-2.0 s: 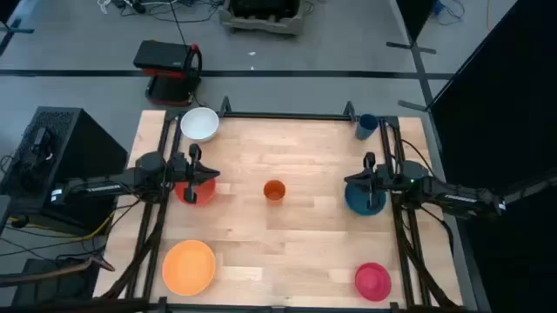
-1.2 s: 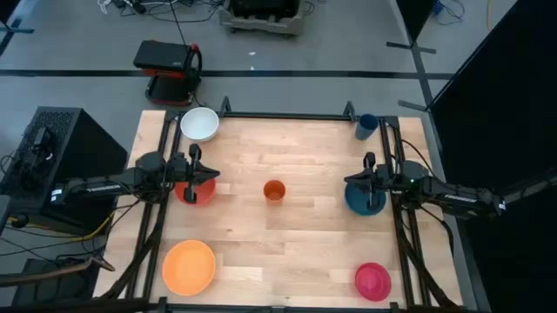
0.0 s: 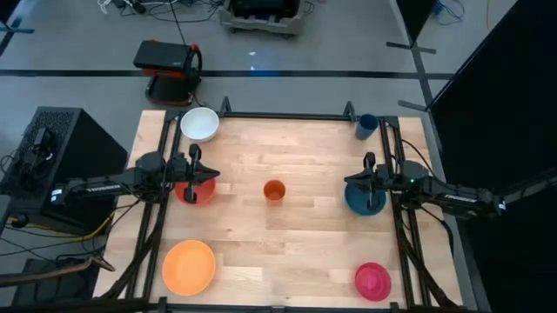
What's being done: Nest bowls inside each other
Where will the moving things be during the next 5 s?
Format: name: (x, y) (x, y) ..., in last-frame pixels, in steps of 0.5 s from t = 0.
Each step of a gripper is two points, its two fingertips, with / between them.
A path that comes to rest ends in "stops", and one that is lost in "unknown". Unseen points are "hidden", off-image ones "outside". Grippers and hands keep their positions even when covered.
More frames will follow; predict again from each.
robot's left gripper: (220, 174)/(220, 174) (220, 174)/(220, 174) (220, 174)/(220, 175) (220, 174)/(220, 174) (220, 174)/(220, 174) (220, 172)/(220, 172) (217, 165)/(217, 165) (211, 160)/(211, 162) (214, 168)/(215, 172) (204, 167)/(207, 176) (179, 181)/(183, 192)
robot's right gripper: (344, 180)/(344, 180) (344, 180)/(344, 180) (344, 180)/(344, 180) (344, 180)/(344, 180) (344, 179)/(344, 179) (347, 173)/(347, 173) (355, 172)/(355, 172) (339, 172)/(339, 172) (317, 171)/(317, 171) stops

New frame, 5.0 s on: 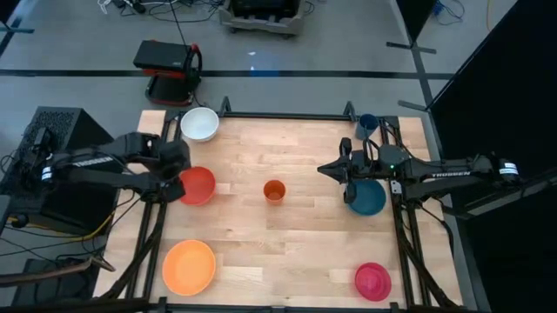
red bowl: (195, 186) (195, 186) (195, 186) (187, 185) (190, 186) (195, 198) (181, 238) (186, 251) (190, 260) stops
robot's left gripper: (179, 181)/(183, 192) (191, 190)/(194, 203) (196, 195)/(198, 208) (194, 202)/(195, 206) (196, 203)/(196, 203) (193, 230)/(193, 230) (176, 270)/(176, 270) (181, 282)/(180, 282) (187, 285)/(187, 290) (188, 280)/(186, 291) (189, 280)/(188, 292)

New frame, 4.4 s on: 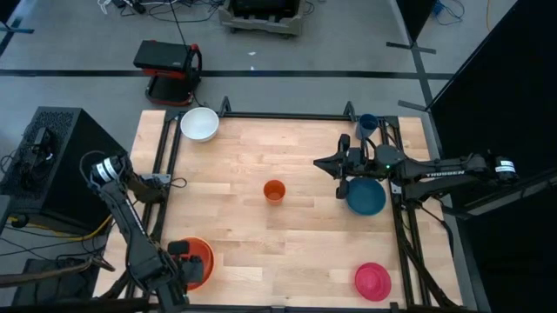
red bowl: (190, 263) (189, 260) (189, 258) (194, 245) (206, 215) (218, 185) (219, 179) (223, 177) (229, 179) (236, 183) (238, 184)
orange plate: (189, 263) (189, 262) (190, 261) (195, 248) (207, 217) (219, 186) (221, 180) (224, 177) (230, 180) (236, 184) (238, 185)
robot's left gripper: (188, 281)/(186, 290) (188, 280)/(187, 292) (190, 284)/(189, 290) (186, 266)/(186, 266) (212, 230)/(212, 230) (219, 211)/(219, 211) (220, 204)/(220, 204) (224, 202)/(224, 202) (230, 203)/(230, 203) (239, 205)/(239, 208) (241, 197)/(241, 209)

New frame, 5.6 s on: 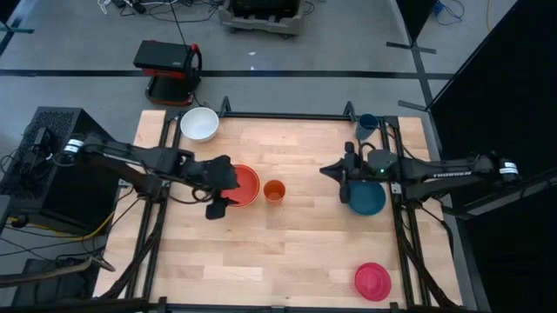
teal bowl: (365, 196) (365, 196) (365, 196) (365, 196) (365, 196) (360, 189) (335, 186) (303, 197) (292, 252) (278, 262) (273, 256)
robot's left gripper: (240, 187)/(239, 202) (240, 187)/(238, 201) (239, 187)/(238, 201) (239, 187)/(238, 201) (239, 187)/(238, 201) (239, 187)/(239, 200) (240, 185)/(239, 197) (242, 186)/(241, 199) (247, 202)/(241, 216) (248, 221)/(240, 235) (248, 235)/(237, 248)
robot's right gripper: (320, 171)/(320, 171) (330, 187)/(331, 183) (339, 193)/(343, 187) (345, 197)/(348, 192) (344, 204)/(349, 199) (342, 203)/(343, 201) (332, 197)/(332, 197) (310, 221)/(310, 221) (311, 268)/(311, 268) (301, 274)/(301, 274) (292, 268)/(292, 268)

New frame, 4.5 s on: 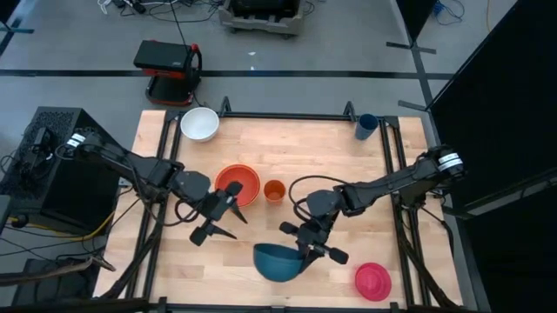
teal bowl: (278, 262) (273, 256) (268, 251) (261, 250) (262, 231) (264, 197) (240, 180) (238, 173) stops
robot's left gripper: (248, 221)/(240, 235) (248, 235)/(237, 248) (250, 240)/(239, 252) (243, 255)/(242, 256) (248, 241)/(248, 241) (248, 214)/(248, 214) (241, 198)/(241, 198) (237, 194)/(237, 194) stops
robot's right gripper: (301, 274)/(301, 274) (292, 268)/(292, 268) (288, 261)/(288, 261) (284, 255)/(284, 255) (276, 243)/(271, 238) (271, 213)/(268, 203) (279, 213)/(277, 203) (287, 213)/(284, 203) (287, 208)/(285, 198) stops

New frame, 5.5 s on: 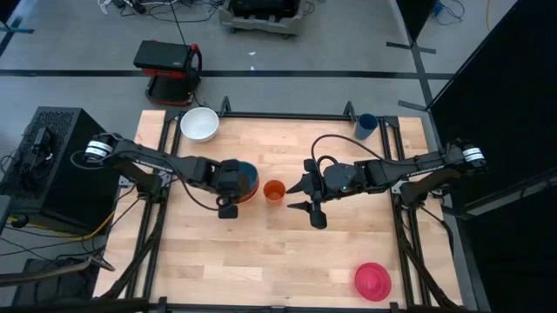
robot's left gripper: (242, 190)/(241, 196) (233, 170)/(233, 180) (223, 149)/(226, 160) (225, 167)/(227, 176) (231, 176)/(231, 183) (230, 163)/(231, 169) (214, 145)/(217, 152) (205, 134)/(211, 143) (205, 133)/(212, 141) (205, 137)/(207, 140) (213, 152)/(213, 152)

